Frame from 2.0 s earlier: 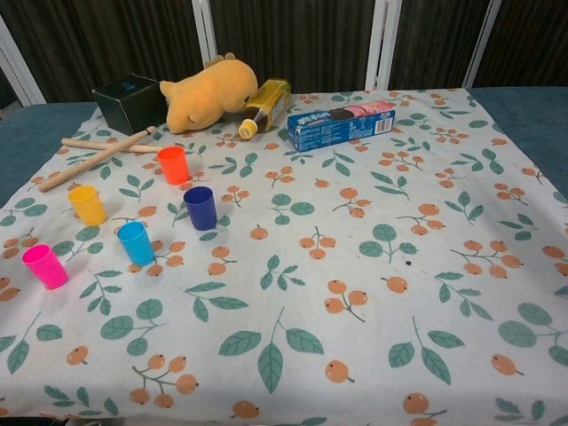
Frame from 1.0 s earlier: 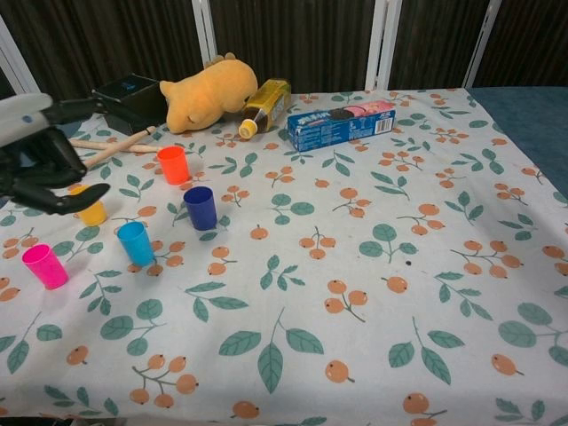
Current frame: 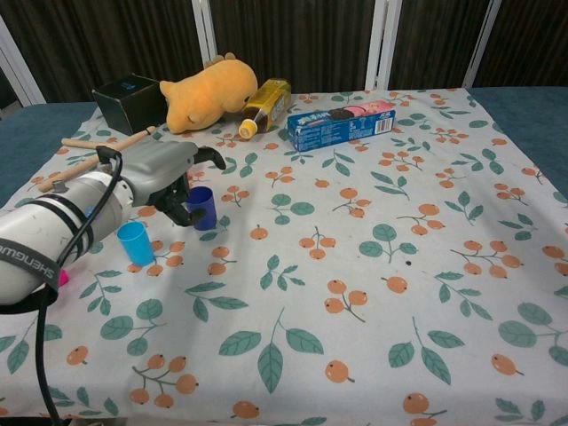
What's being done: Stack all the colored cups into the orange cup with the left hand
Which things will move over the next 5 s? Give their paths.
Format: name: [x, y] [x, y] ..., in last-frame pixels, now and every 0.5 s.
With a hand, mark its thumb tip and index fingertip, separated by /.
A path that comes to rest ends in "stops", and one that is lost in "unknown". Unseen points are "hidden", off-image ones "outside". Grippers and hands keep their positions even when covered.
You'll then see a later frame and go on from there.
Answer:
dark blue cup: [201, 208] [200, 208] [193, 186] [158, 114] [166, 130] [169, 146] [173, 164] stops
yellow cup: hidden hidden hidden [88, 205] [88, 205] [88, 205] [88, 205] [87, 206] [81, 212] [84, 205] [120, 163]
five-fingered robot hand: [205, 211]/[224, 168] [193, 215]/[207, 189] [188, 192]/[199, 168] [155, 121]/[162, 96] [164, 135]/[169, 112] [168, 151]/[172, 122] [161, 161]/[168, 107] [108, 181]/[120, 134] [82, 207]/[96, 179] [89, 196]/[89, 189] [119, 153]/[120, 146]

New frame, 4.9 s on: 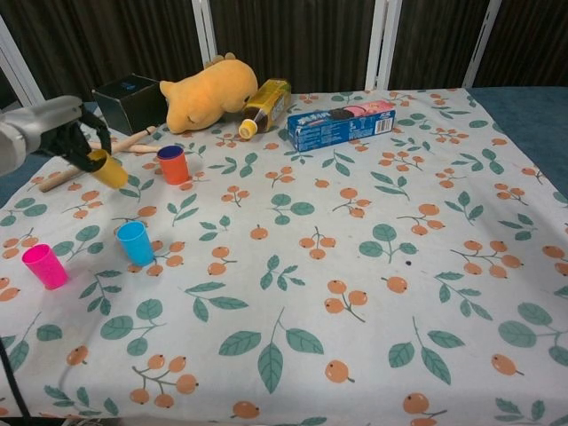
yellow cup: [107, 169] [172, 138] [181, 134] [169, 138] [163, 144] [168, 156] [172, 162] stops
five-fingered robot hand: [106, 159]/[107, 152] [173, 130]/[172, 121] [183, 125]/[181, 115] [171, 128]/[170, 119] [166, 135]/[165, 126] [166, 136]/[169, 110] [168, 143]/[183, 100] [130, 190]/[157, 139] [114, 239]/[144, 188] [123, 255]/[150, 210] [128, 255]/[149, 223]

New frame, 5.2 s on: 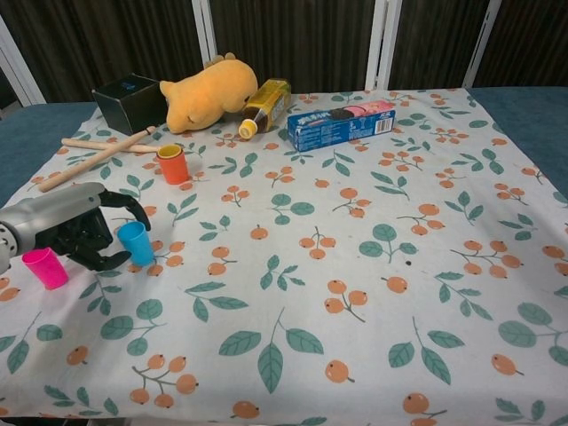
light blue cup: [136, 243] [136, 224] [147, 151] [177, 122] [175, 134] [167, 140] [169, 152] [172, 162] stops
five-fingered robot hand: [130, 254]/[148, 229] [135, 232]/[148, 213] [149, 157]/[157, 140] [180, 127]/[181, 107] [178, 138]/[179, 118] [170, 143]/[171, 124] [169, 150]/[172, 114] [122, 180]/[137, 122] [42, 239]/[73, 174] [32, 278]/[61, 230] [46, 275]/[67, 249]

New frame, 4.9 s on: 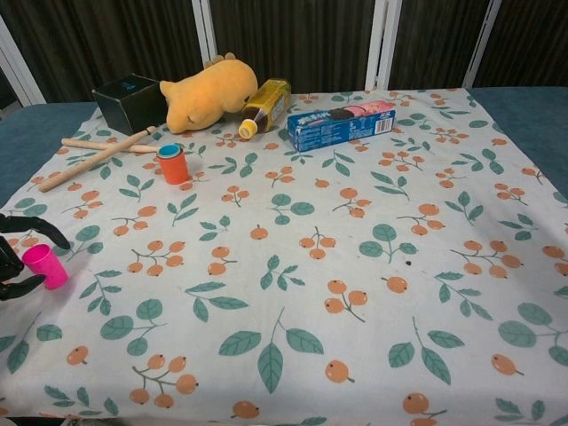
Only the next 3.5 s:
pink cup: [45, 266] [44, 263] [83, 170] [167, 123] [170, 135] [168, 147] [171, 161] [171, 161]
five-fingered robot hand: [45, 277]/[68, 248] [48, 270]/[60, 254] [88, 175]/[97, 161] [173, 127]/[177, 112] [177, 138]/[177, 122] [173, 141]/[171, 114] [118, 170]/[130, 121] [34, 211]/[72, 157]

